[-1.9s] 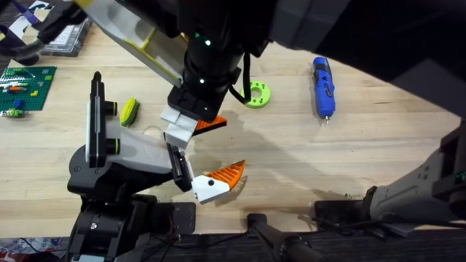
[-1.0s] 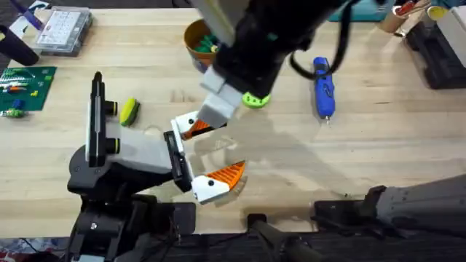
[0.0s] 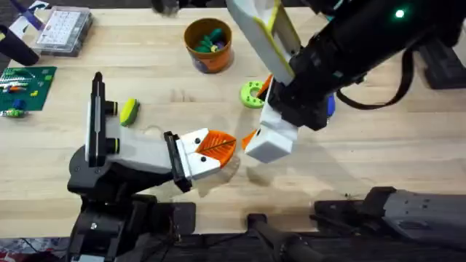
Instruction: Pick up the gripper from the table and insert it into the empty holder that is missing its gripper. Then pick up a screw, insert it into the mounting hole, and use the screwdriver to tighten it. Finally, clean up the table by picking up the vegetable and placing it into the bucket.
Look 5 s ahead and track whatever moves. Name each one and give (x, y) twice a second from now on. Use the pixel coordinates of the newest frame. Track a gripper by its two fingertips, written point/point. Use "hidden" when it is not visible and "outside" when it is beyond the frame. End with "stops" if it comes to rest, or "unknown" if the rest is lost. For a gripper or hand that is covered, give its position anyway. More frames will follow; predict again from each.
blue electric screwdriver: (324, 87) (324, 87) (324, 87) (324, 87) (324, 87) (324, 87) (324, 87) (324, 87) (324, 87) (323, 88) (333, 62)
right gripper: (242, 146)/(258, 97) (280, 93)/(318, 60) (347, 53)/(395, 47) (327, 57)/(368, 52) (315, 73)/(350, 70) (308, 80)/(340, 78) (305, 81)/(336, 79) (305, 81)/(335, 80) (307, 81)/(333, 80) (311, 81)/(331, 80) (323, 50)/(343, 50)

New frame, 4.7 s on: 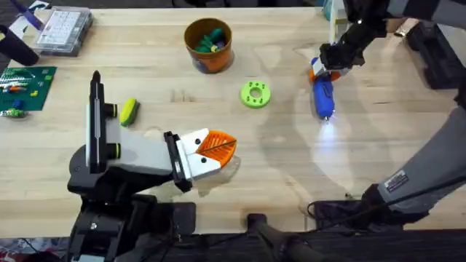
blue electric screwdriver: (323, 88) (340, 44) (350, 18) hidden (245, 0) (243, 0) (214, 13) (188, 32) (180, 43) (177, 50) (175, 54)
right gripper: (312, 81)/(331, 80) (330, 30)/(351, 30) (340, 0)/(363, 0) outside outside outside (181, 0)/(189, 0) (168, 8)/(177, 0) (159, 22)/(168, 2) (159, 36)/(168, 5) (160, 50)/(169, 12)

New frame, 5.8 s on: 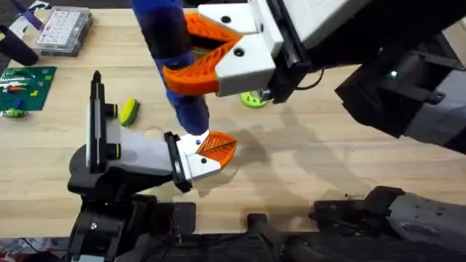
blue electric screwdriver: (173, 60) (170, 63) (173, 68) (170, 71) (169, 71) (169, 72) (169, 73) (168, 75) stops
right gripper: (163, 71)/(172, 25) (160, 81)/(170, 31) (164, 87)/(173, 38) (161, 94)/(168, 41) (161, 95)/(167, 42) (161, 95)/(167, 42) (160, 95)/(167, 43) (160, 97)/(166, 47) (158, 99)/(164, 49) stops

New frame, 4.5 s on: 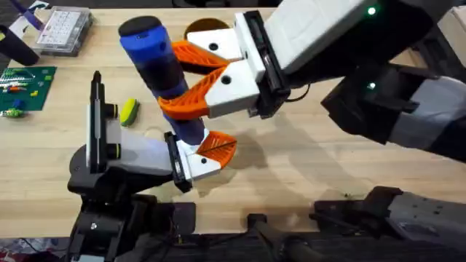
blue electric screwdriver: (166, 78) (166, 78) (167, 79) (167, 79) (167, 80) (167, 80) (167, 80) (167, 80) (168, 82) (169, 84) (168, 95)
right gripper: (158, 100)/(163, 49) (158, 100)/(163, 49) (159, 101)/(164, 50) (159, 101)/(164, 51) (159, 102)/(164, 52) (159, 101)/(164, 52) (159, 101)/(164, 52) (159, 101)/(164, 52) (160, 103)/(165, 53) (162, 106)/(167, 55) (165, 122)/(164, 65)

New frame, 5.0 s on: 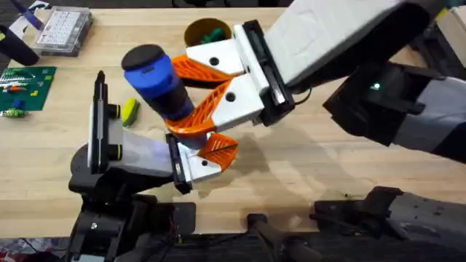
blue electric screwdriver: (168, 95) (168, 83) (170, 77) (175, 79) (180, 80) (181, 80) (181, 80) (178, 78) (176, 78) (174, 77) (172, 76)
right gripper: (165, 122)/(164, 65) (160, 104)/(165, 55) (160, 93)/(168, 50) (165, 96)/(175, 51) (171, 98)/(181, 53) (171, 98)/(183, 53) (171, 96)/(182, 53) (167, 94)/(178, 51) (165, 94)/(176, 50) (164, 95)/(174, 48) (162, 96)/(171, 47)

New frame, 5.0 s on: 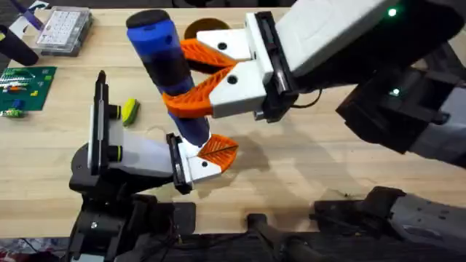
blue electric screwdriver: (172, 76) (172, 76) (166, 60) (168, 66) (169, 72) (169, 77) stops
right gripper: (162, 96)/(171, 47) (162, 97)/(171, 47) (157, 87)/(169, 27) (158, 89)/(168, 36) (159, 93)/(167, 44) (159, 97)/(166, 48) stops

